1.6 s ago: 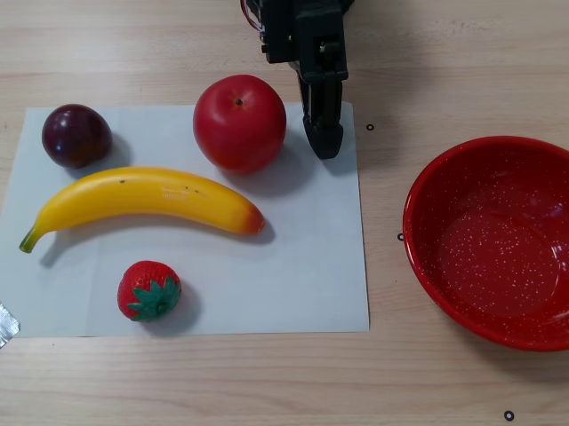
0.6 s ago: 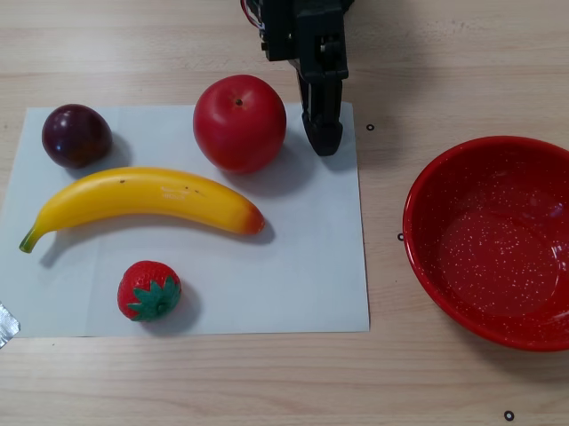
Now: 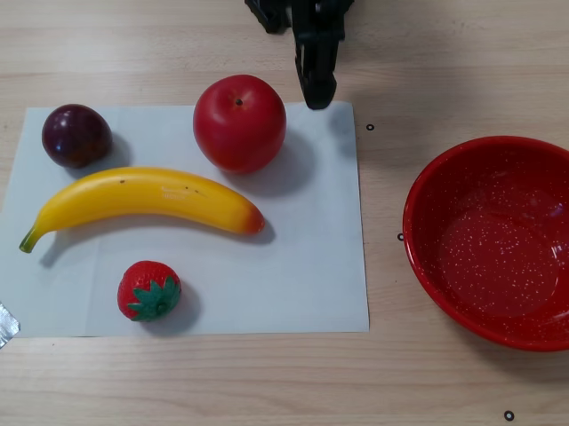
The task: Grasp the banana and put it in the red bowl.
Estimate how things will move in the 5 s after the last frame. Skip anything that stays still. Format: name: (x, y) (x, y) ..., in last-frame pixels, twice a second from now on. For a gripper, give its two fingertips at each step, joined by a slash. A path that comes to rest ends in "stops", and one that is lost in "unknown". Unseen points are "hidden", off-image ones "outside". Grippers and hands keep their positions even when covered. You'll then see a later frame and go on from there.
yellow banana: (144, 197) (144, 197) (144, 197) (144, 197) (144, 197) (144, 197) (144, 197) (145, 198) (145, 200) (134, 194) (128, 186)
black gripper: (316, 102)/(319, 106) (246, 96)/(247, 101) (176, 90)/(175, 96) (118, 120)/(114, 126) (147, 132)/(136, 187) (165, 136)/(146, 234) (164, 155)/(145, 249) (167, 162)/(151, 246) (170, 168)/(157, 244) (162, 163)/(146, 236) (158, 154)/(140, 228)

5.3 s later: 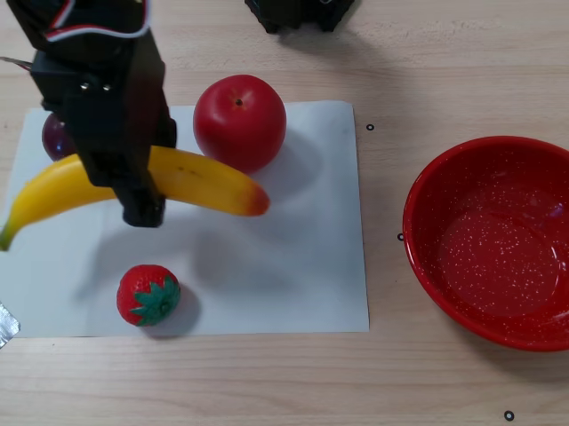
yellow banana: (132, 181) (194, 192) (358, 164) (497, 157) (529, 219) (537, 225) (532, 222) (527, 220) stops
black gripper: (163, 147)/(145, 223) (218, 155)/(223, 234) (347, 135)/(387, 202) (458, 135)/(526, 189) (483, 203)/(558, 244) (477, 206)/(544, 238) (471, 192)/(486, 202) (400, 196)/(409, 203) (347, 186)/(354, 191) (316, 157)/(321, 162) (313, 152)/(316, 158)

